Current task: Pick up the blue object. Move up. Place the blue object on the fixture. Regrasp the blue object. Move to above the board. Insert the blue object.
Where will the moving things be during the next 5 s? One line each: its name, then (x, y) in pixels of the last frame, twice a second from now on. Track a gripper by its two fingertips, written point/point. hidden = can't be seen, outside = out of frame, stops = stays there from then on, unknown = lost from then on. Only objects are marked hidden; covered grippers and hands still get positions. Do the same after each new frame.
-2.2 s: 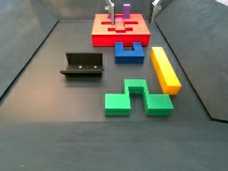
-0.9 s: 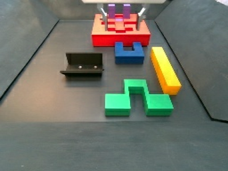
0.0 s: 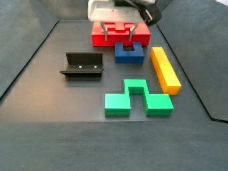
blue U-shaped block: (129, 53) (130, 53) (130, 53) (131, 53) (130, 53) (129, 53) (128, 51) (127, 45) (115, 45) (104, 37) (89, 30)
gripper: (106, 38)/(128, 39) (107, 44)/(127, 45) (108, 46)/(128, 46) (113, 46)/(122, 46) (112, 45)/(121, 46) (112, 47)/(121, 47) (109, 46)/(119, 46) (109, 36)/(119, 36) (99, 38)/(110, 39) (87, 25)/(98, 25) (71, 16)/(83, 18)

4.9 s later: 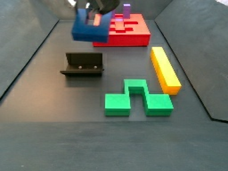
blue U-shaped block: (92, 27) (79, 43) (82, 52) (81, 58) (82, 60) (82, 57) stops
gripper: (75, 15)/(86, 17) (63, 27)/(76, 30) (64, 37)/(77, 36) (62, 42)/(74, 42) (64, 45)/(76, 46) (51, 40)/(79, 42) (48, 29)/(77, 35) (49, 26)/(77, 29) (51, 24)/(77, 25) (47, 24)/(76, 24) (47, 27)/(76, 28)

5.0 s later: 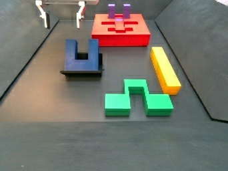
blue U-shaped block: (82, 56) (82, 56) (82, 56) (81, 56) (81, 55) (80, 55) (79, 55) (72, 26) hidden hidden hidden
gripper: (47, 27)/(76, 28) (49, 30)/(77, 33) (56, 39)/(82, 40) (57, 46)/(83, 46) (64, 46)/(75, 46) (63, 46)/(75, 46) (63, 44)/(74, 44) (54, 18)/(68, 19) outside outside outside

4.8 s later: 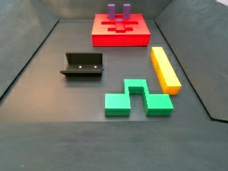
blue U-shaped block: hidden hidden hidden hidden hidden (115, 16) (120, 17) (120, 16) (120, 18) stops
gripper: outside outside outside outside outside (98, 4)/(108, 4) (106, 6)/(115, 6) (104, 5)/(114, 6) (104, 6)/(114, 7) stops

